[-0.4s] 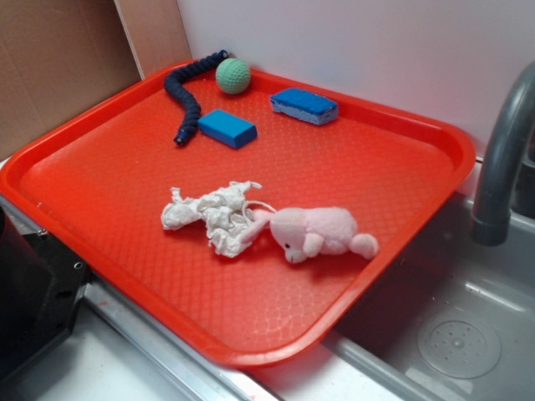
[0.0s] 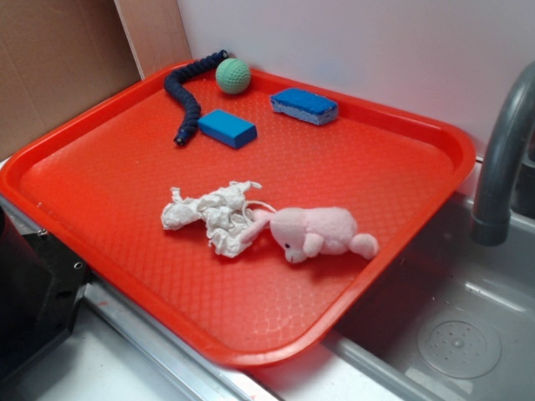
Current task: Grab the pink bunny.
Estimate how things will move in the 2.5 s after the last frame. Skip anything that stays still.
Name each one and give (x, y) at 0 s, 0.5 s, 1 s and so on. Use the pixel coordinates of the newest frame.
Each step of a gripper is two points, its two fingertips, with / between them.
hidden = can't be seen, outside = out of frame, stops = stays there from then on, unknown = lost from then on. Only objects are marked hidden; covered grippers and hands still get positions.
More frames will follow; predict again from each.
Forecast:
pink plush bunny: (311, 234) (311, 234) (311, 234) (301, 202) (283, 148) (269, 104)
black robot gripper: outside outside (275, 247)/(283, 190) (262, 217)/(270, 168) (240, 168)/(250, 130) (222, 128)/(234, 100)

